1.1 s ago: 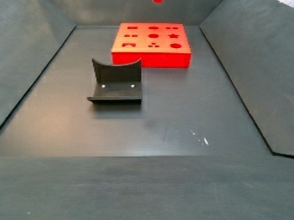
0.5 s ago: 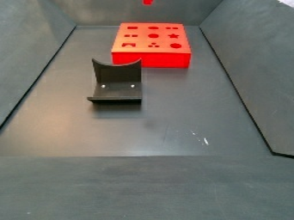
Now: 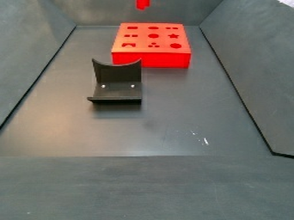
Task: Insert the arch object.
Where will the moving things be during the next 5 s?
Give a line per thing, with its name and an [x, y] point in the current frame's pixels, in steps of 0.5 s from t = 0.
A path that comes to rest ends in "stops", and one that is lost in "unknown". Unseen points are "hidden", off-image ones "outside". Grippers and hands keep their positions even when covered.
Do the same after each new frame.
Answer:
red arch peg: [143, 4] [139, 11] [136, 17] [132, 19] [132, 22] [131, 23] stops

